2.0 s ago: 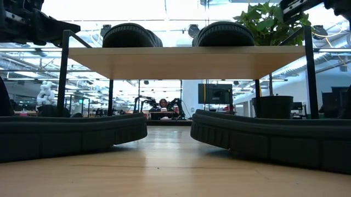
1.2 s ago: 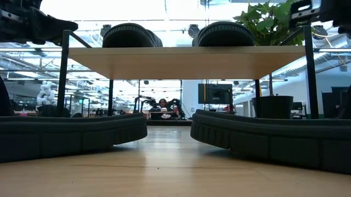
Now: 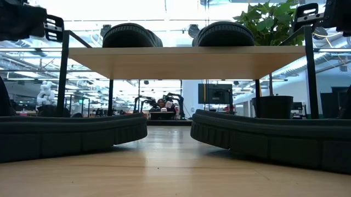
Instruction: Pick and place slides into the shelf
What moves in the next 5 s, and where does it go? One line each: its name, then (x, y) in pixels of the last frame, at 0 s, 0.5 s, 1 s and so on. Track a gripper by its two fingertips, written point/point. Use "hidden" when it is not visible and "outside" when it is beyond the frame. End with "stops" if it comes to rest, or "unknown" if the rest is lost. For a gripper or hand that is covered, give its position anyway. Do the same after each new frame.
black slide sandal: (61, 133) (61, 133) (61, 133) (61, 133) (61, 133) (61, 133) (61, 133) (61, 133) (63, 132) (67, 121) (76, 99)
robot's left gripper: (43, 11)/(41, 11) outside outside outside outside outside outside outside outside outside outside

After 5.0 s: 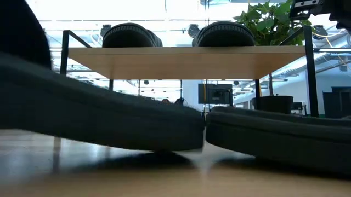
black slide sandal: (76, 99) (80, 63) (88, 82) (98, 84) (114, 108) (121, 114) (124, 118) (124, 118) (125, 119) (128, 119) (131, 119)
robot's left gripper: outside (29, 47)/(29, 47) (69, 75)/(69, 75) (82, 82)/(82, 82) (94, 104)/(94, 104) (102, 108)/(104, 111) (98, 104)/(105, 116) (91, 66)/(92, 74) (76, 82)/(75, 82) (103, 130)/(103, 130) (130, 126)/(130, 126)

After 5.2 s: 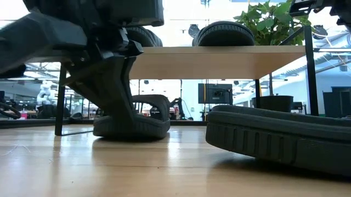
robot's left gripper: (135, 125)/(135, 125) outside outside outside (65, 5)/(65, 5) (70, 17)/(70, 17) (70, 17)/(70, 17) (70, 23)/(70, 23) (70, 20)/(70, 20) (70, 19)/(69, 18) (71, 14)/(70, 13)

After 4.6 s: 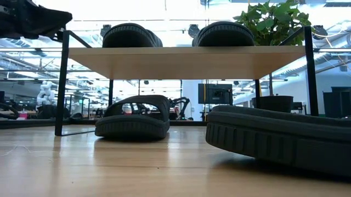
black slide sandal: (288, 139) (288, 139) (288, 139) (282, 143) (273, 140) (269, 109) (247, 45) (256, 55) (274, 86) (283, 116) (281, 137)
robot's left gripper: (70, 17)/(70, 16) (73, 16)/(72, 15) (77, 19)/(77, 19) (77, 23)/(76, 23) (77, 24)/(76, 23) (77, 24)/(76, 23) (77, 24)/(76, 23) (77, 24)/(76, 23) (77, 23)/(76, 23) (72, 18)/(71, 18) (67, 12)/(64, 11)
robot's right gripper: outside outside outside outside outside outside outside (326, 28)/(326, 28) (314, 77)/(314, 77) outside outside

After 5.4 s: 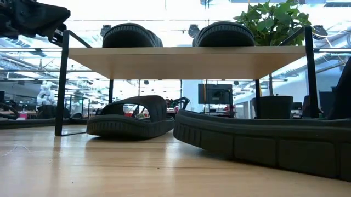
robot's left gripper: (69, 13)/(66, 11) (65, 13)/(62, 12) (27, 17)/(21, 15) (20, 53)/(20, 53) (71, 90)/(71, 90) (64, 80)/(64, 80) (48, 31)/(48, 31) (58, 36)/(58, 36) (66, 47)/(66, 47) (83, 49)/(83, 49) (88, 53)/(88, 53)
robot's right gripper: outside outside outside outside outside outside outside outside (319, 28)/(319, 28) (318, 33)/(318, 33) (313, 30)/(313, 30)

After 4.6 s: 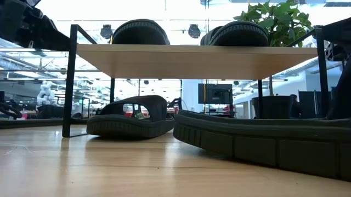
robot's left gripper: (85, 49)/(85, 49) (87, 51)/(87, 51) (78, 32)/(78, 32) (77, 34)/(77, 34) (73, 39)/(73, 39) (71, 42)/(71, 42) (72, 41)/(72, 41) (72, 41)/(72, 41) (57, 20)/(57, 20) (8, 38)/(8, 38) (67, 105)/(67, 105)
robot's right gripper: (315, 35)/(315, 35) (313, 23)/(313, 23) outside outside (286, 36)/(286, 36) (284, 50)/(284, 50) (282, 50)/(282, 50) (295, 22)/(295, 22) outside outside outside

